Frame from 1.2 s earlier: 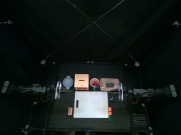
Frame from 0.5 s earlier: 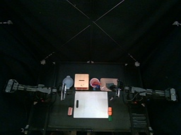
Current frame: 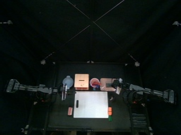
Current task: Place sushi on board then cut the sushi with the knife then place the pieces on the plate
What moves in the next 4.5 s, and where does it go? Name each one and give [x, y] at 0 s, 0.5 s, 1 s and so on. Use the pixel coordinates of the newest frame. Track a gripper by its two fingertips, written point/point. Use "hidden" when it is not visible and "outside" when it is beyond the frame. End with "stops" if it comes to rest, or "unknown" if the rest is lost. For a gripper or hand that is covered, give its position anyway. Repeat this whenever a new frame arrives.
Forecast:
dark green toy sushi roll: [110, 85] [110, 85] [110, 85] [110, 85] [110, 85] [108, 87] [107, 89] [104, 93] [100, 98] [96, 102]
robot's right gripper: [111, 86]/[111, 85] [110, 87]/[111, 82] [110, 87]/[111, 82] [109, 87]/[109, 82] [108, 87]/[109, 82] [108, 87]/[109, 83] [106, 90]/[108, 87] [104, 95]/[106, 92] [99, 99]/[102, 97] [95, 103]/[99, 102]

